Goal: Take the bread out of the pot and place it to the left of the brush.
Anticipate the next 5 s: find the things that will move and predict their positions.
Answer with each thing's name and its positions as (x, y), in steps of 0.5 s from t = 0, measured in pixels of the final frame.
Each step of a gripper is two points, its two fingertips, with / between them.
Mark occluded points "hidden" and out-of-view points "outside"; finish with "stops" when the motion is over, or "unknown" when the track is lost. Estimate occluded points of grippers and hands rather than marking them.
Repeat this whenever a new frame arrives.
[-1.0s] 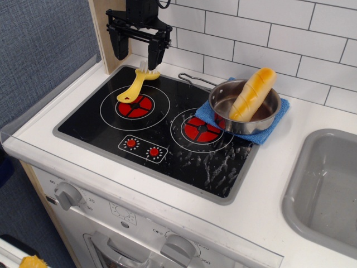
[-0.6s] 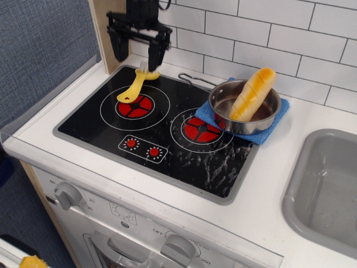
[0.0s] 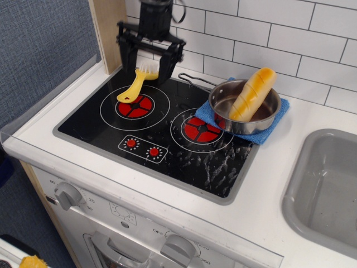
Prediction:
toy bread loaf: (252, 97) (252, 97) (252, 97) (246, 96) (239, 93) (210, 67) (139, 70) (93, 72) (98, 91) (103, 91) (105, 91)
black robot gripper: (129, 73)/(162, 83) (192, 72)/(228, 86) (221, 89)/(257, 106) (226, 99)/(252, 111) (223, 97)/(247, 105) (194, 71)/(217, 78) (126, 74)/(147, 82) (76, 76)/(98, 83) (80, 95)/(102, 102) (84, 97)/(114, 106) (86, 79)/(118, 90)

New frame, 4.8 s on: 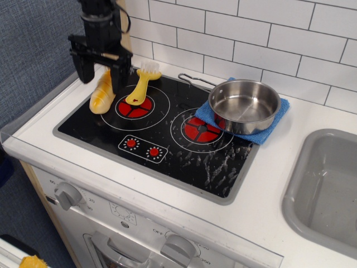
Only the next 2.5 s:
black robot gripper: (86, 82)/(118, 93) (86, 74)/(117, 85) (86, 69)/(117, 80) stops

